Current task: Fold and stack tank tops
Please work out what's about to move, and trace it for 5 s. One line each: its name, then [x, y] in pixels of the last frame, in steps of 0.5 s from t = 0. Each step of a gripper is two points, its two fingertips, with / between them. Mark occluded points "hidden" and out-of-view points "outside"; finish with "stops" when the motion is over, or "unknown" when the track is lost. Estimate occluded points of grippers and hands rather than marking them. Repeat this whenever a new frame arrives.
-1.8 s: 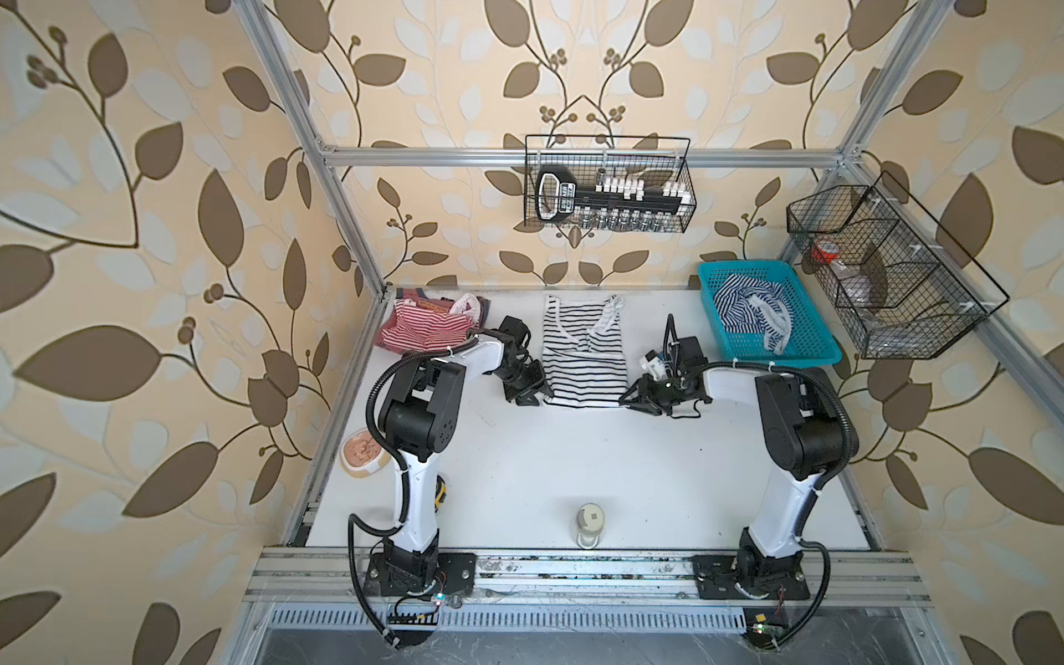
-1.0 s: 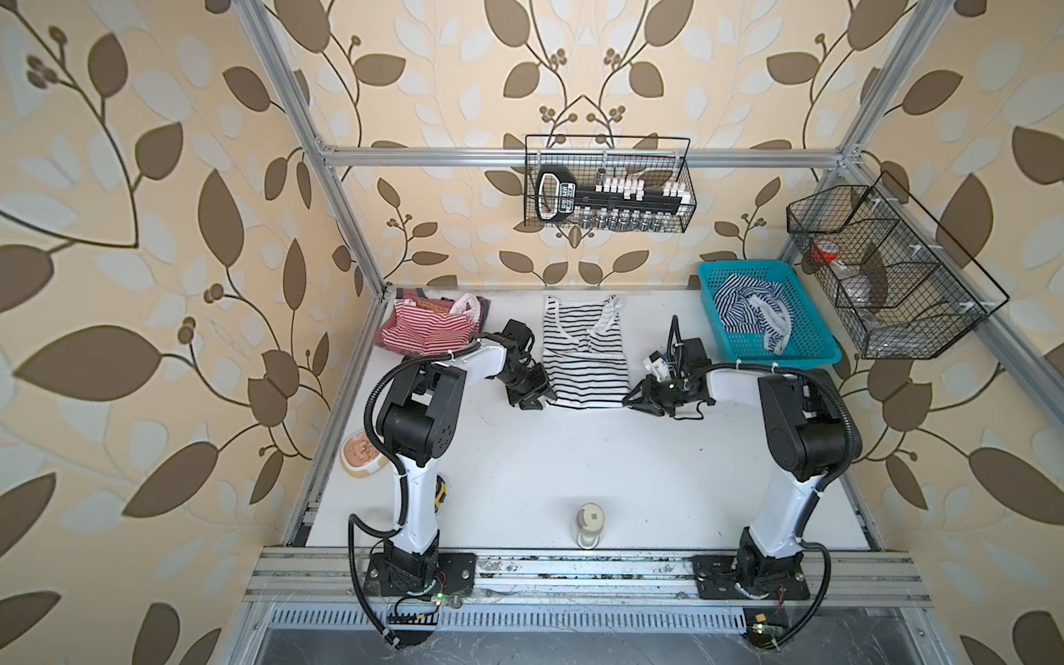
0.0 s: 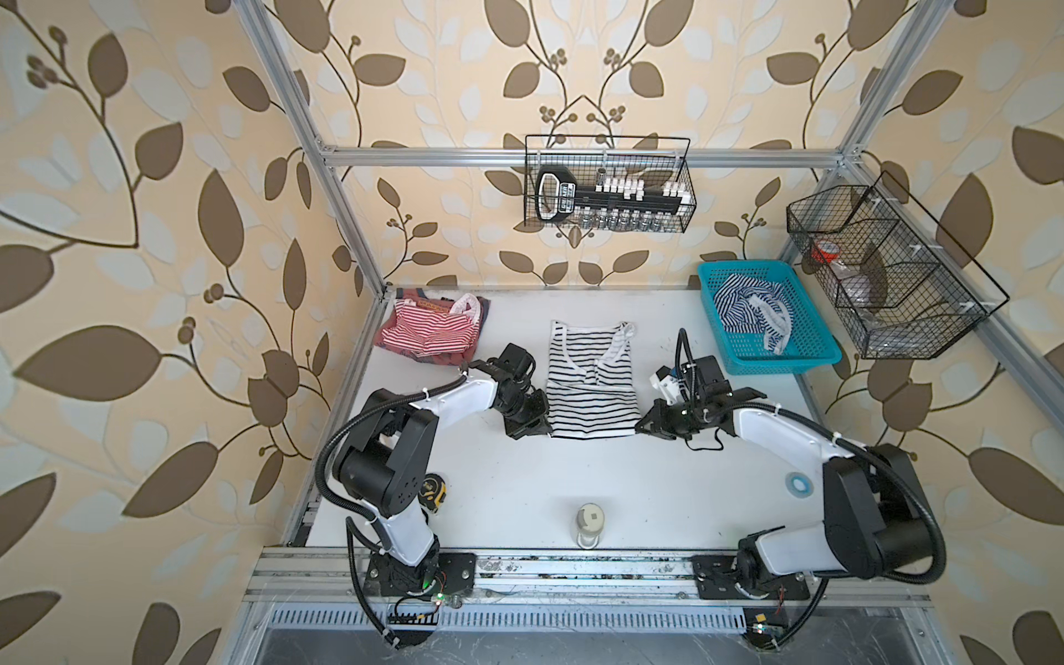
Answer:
black-and-white striped tank top: [592, 384] [598, 391] [600, 384] [598, 379] [596, 374] [594, 370] [593, 368] [593, 369] [589, 363] stops
robot's left gripper: [551, 431]/[551, 431] [551, 420]/[551, 420] [563, 384]/[563, 383] [563, 359]/[563, 359] [564, 348]/[565, 348] [561, 341]/[564, 339] [550, 327]/[558, 319] [582, 331]/[583, 330] [571, 340]/[573, 338] [565, 332]/[572, 324] [533, 321]/[556, 311]
robot's right gripper: [636, 429]/[636, 429] [647, 431]/[647, 431] [646, 396]/[647, 396] [641, 378]/[641, 378] [637, 364]/[638, 364] [635, 358]/[636, 360] [645, 328]/[651, 335] [613, 353]/[615, 354] [620, 363]/[621, 364] [620, 364]/[621, 366] [631, 349]/[637, 353]

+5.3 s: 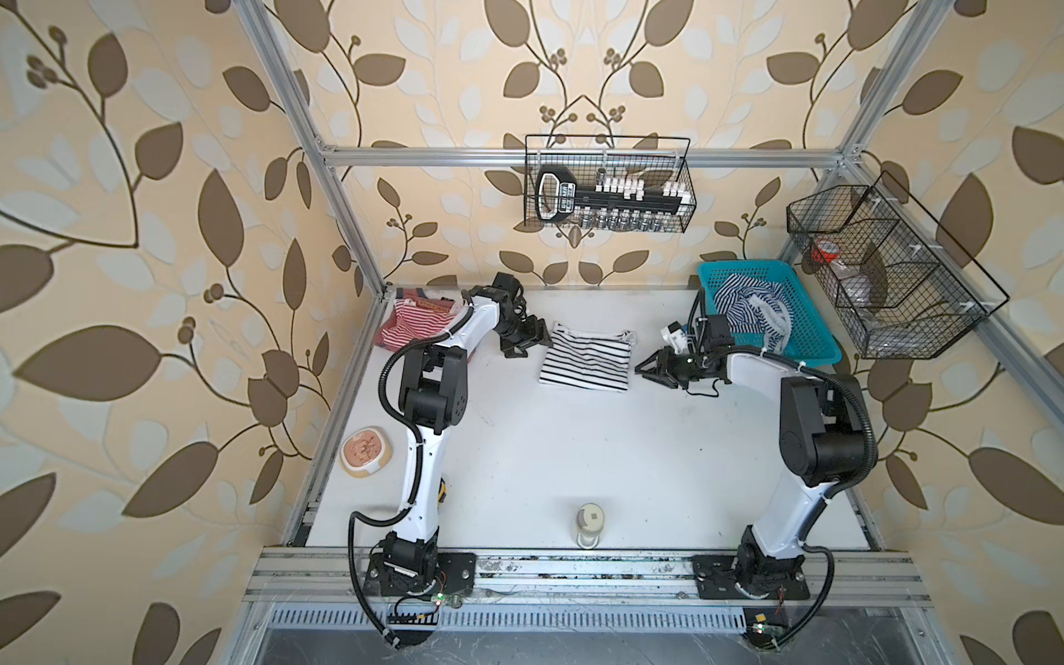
black-and-white striped tank top: [587, 359] [587, 359] [587, 361] [590, 359] [577, 359] [545, 346] [513, 332] [484, 323] [465, 316] [452, 319] [445, 322]
robot's left gripper: [529, 354]/[552, 345] [538, 360]/[561, 350] [554, 363]/[574, 354] [564, 365]/[564, 364] [546, 356]/[547, 356] [511, 333]/[512, 333] [485, 318]/[486, 318] [472, 300]/[473, 300] [449, 295]/[450, 295] [428, 307]/[429, 307] [418, 322]/[419, 321]
robot's right gripper: [636, 369]/[642, 374] [634, 374]/[641, 380] [621, 371]/[628, 377] [622, 369]/[628, 376] [655, 367]/[661, 374] [658, 373]/[665, 380] [657, 380]/[663, 386] [654, 382]/[660, 389] [652, 382]/[658, 389] [646, 386]/[652, 392] [642, 390]/[648, 396]

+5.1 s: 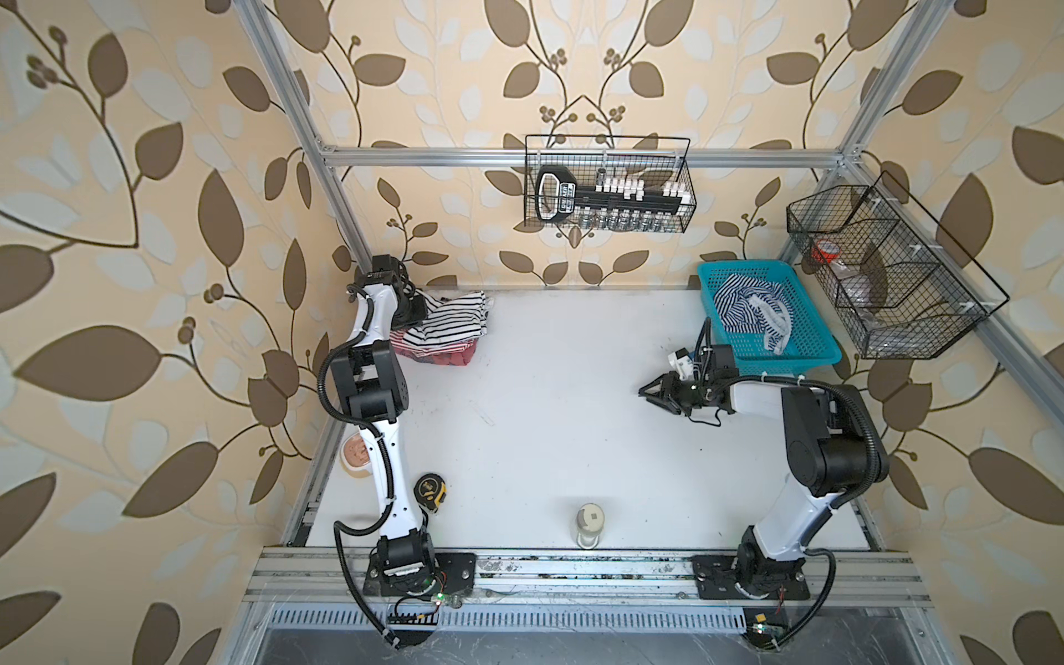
black-and-white striped tank top: [444, 323] [444, 323] [446, 323] [445, 321] [447, 318] [444, 299] [439, 323] stops
robot's left gripper: [419, 322]/[419, 322] [413, 330]/[430, 324] [403, 321]/[428, 309] [413, 335]/[433, 322] [426, 329]/[426, 328] [418, 287]/[418, 287] [411, 325]/[412, 325] [406, 331]/[421, 325] [369, 292]/[403, 275] [416, 319]/[447, 299] [418, 340]/[449, 325]
robot's right gripper: [640, 392]/[647, 398] [620, 380]/[627, 386] [565, 337]/[572, 343] [569, 341]/[576, 348] [575, 354]/[582, 362] [578, 356]/[584, 363] [577, 357]/[584, 365] [577, 364]/[585, 371] stops

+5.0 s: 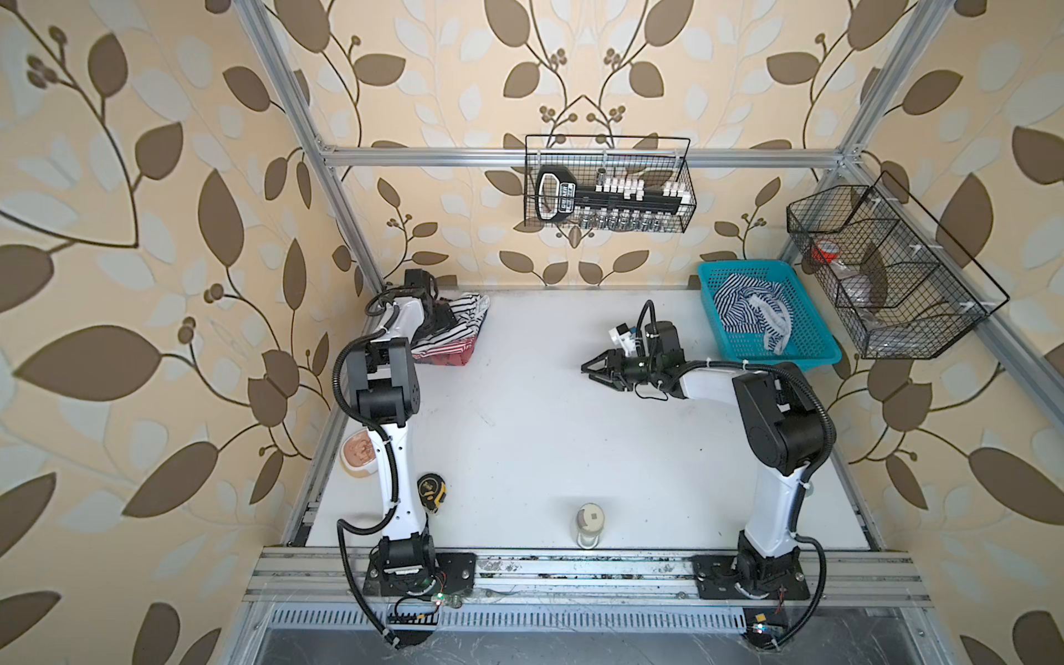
robot's left gripper: [418, 340]/[449, 325] [418, 335]/[449, 320] [393, 279]/[431, 258] [470, 315]/[505, 303] [495, 335]/[528, 326] [507, 350]/[539, 342] [510, 351]/[543, 344] stops
robot's right gripper: [583, 368]/[589, 376] [585, 368]/[591, 375] [637, 334]/[644, 339] [729, 329]/[742, 338] [738, 311]/[750, 318] [735, 338]/[748, 345] [728, 326]/[743, 333] [729, 337]/[729, 337] [752, 292]/[753, 292] [721, 309]/[734, 314] [721, 309]/[738, 317]

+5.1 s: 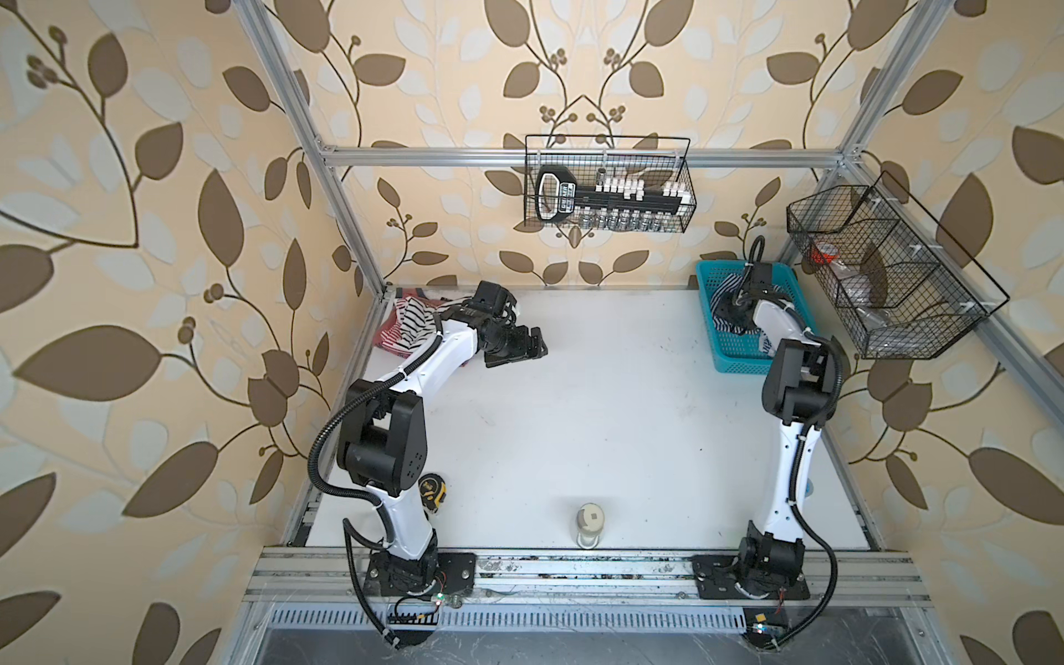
blue-and-white striped tank top: [750, 309] [751, 310] [759, 310] [748, 292] [698, 273] [656, 274] [614, 276] [600, 330] [586, 383] [583, 394] [585, 392]
robot's left gripper: [514, 359]/[547, 352] [515, 359]/[548, 352] [516, 354]/[550, 349] [514, 350]/[548, 344] [504, 334]/[541, 329] [497, 317]/[536, 310] [497, 309]/[535, 302] [495, 344]/[533, 336] [526, 370]/[552, 367] [534, 385]/[548, 384] [545, 385]/[545, 385]
robot's right gripper: [719, 309]/[737, 317] [727, 322]/[728, 322] [758, 276]/[759, 276] [788, 220]/[788, 220] [736, 199]/[736, 199] [667, 212]/[667, 212] [627, 251]/[627, 251] [595, 435]/[606, 432] [606, 433]/[617, 433] [596, 442]/[607, 444] [601, 431]/[601, 431]

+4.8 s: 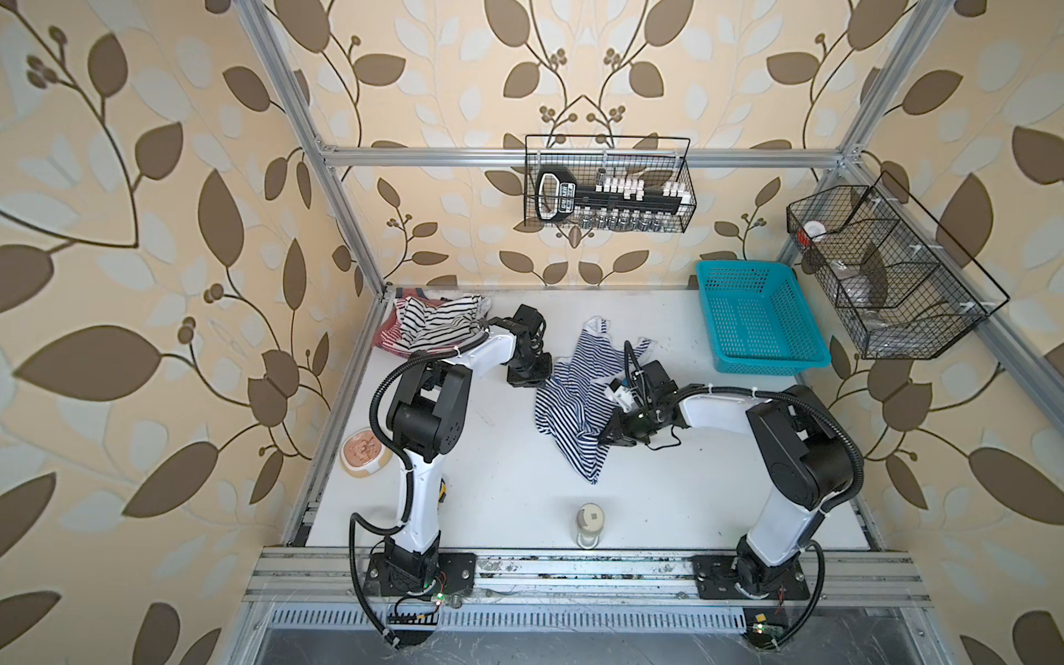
blue-and-white striped tank top: [583, 394] [587, 389] [597, 391] [598, 393] [599, 394] [600, 394] [601, 383] [604, 325] [607, 268] [604, 306] [593, 311]
robot's left gripper: [544, 385]/[545, 385] [544, 375]/[544, 375] [541, 364]/[553, 361] [545, 377]/[555, 375] [542, 381]/[542, 381] [533, 359]/[551, 356] [536, 381]/[545, 380] [539, 364]/[539, 364] [495, 211]/[496, 211] [489, 234]/[490, 234] [495, 206]/[495, 206]
robot's right gripper: [598, 441]/[598, 441] [622, 383]/[622, 383] [665, 396]/[665, 396] [676, 408]/[676, 408] [677, 408]/[677, 408] [680, 406]/[680, 406] [681, 406]/[681, 406] [686, 376]/[686, 376] [715, 245]/[715, 245] [730, 246]/[730, 246] [689, 217]/[689, 217]

